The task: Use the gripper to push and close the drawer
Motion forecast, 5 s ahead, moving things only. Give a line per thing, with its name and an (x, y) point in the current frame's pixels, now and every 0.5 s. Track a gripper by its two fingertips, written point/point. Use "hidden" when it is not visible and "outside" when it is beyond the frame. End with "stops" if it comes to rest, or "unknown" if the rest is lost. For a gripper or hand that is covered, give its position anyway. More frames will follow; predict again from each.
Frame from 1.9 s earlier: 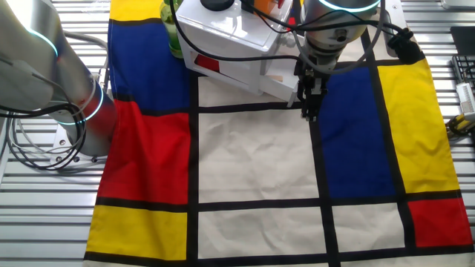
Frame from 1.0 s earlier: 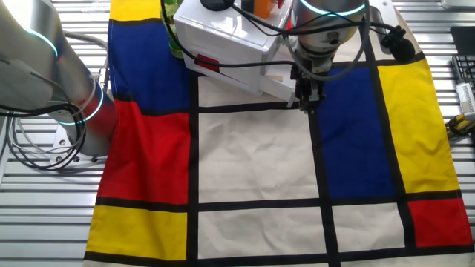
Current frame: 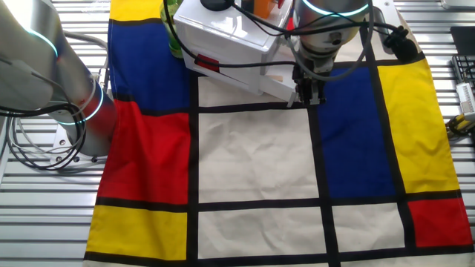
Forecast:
gripper: (303, 98)/(303, 98) (313, 106)/(313, 106) (320, 104)/(320, 104) (320, 104)/(320, 104) (329, 104)/(329, 104) (337, 104)/(337, 104) (339, 101)/(339, 101) (340, 97)/(340, 97) (338, 91)/(338, 91) (337, 90)/(337, 90) (338, 87)/(338, 87)

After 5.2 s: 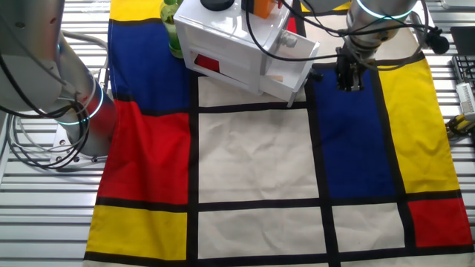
gripper: (338, 87)/(338, 87) (337, 84)/(337, 84) (337, 85)/(337, 85) (336, 86)/(336, 86) (336, 85)/(336, 85) (335, 84)/(335, 84) (332, 83)/(332, 83) (331, 83)/(331, 83) (330, 83)/(330, 83) stops

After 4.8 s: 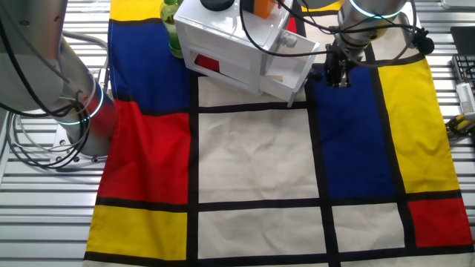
white drawer with black knob: (270, 62) (270, 62) (270, 62) (270, 61) (269, 61) (268, 60) (266, 60) (264, 59) (261, 58) (260, 57) (258, 56)
gripper: (326, 83)/(326, 83) (326, 82)/(326, 82) (326, 81)/(326, 81) (325, 81)/(325, 81) (324, 81)/(324, 81) (323, 80)/(323, 80) (320, 79)/(320, 79) (319, 78)/(319, 78) (317, 78)/(317, 78) (315, 77)/(315, 77) (313, 77)/(313, 77)

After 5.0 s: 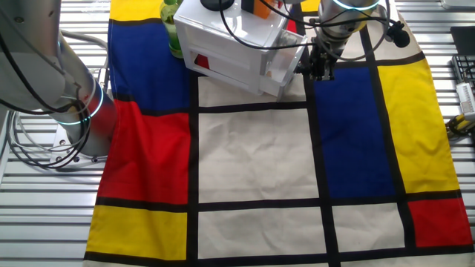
white drawer with black knob: (258, 56) (256, 56) (255, 55) (253, 55) (252, 54) (250, 54) (249, 53) stops
gripper: (312, 77)/(312, 77) (311, 76)/(311, 76) (310, 76)/(310, 76) (308, 76)/(308, 76) (307, 75)/(307, 75) (305, 74)/(305, 74) (304, 74)/(304, 74) stops

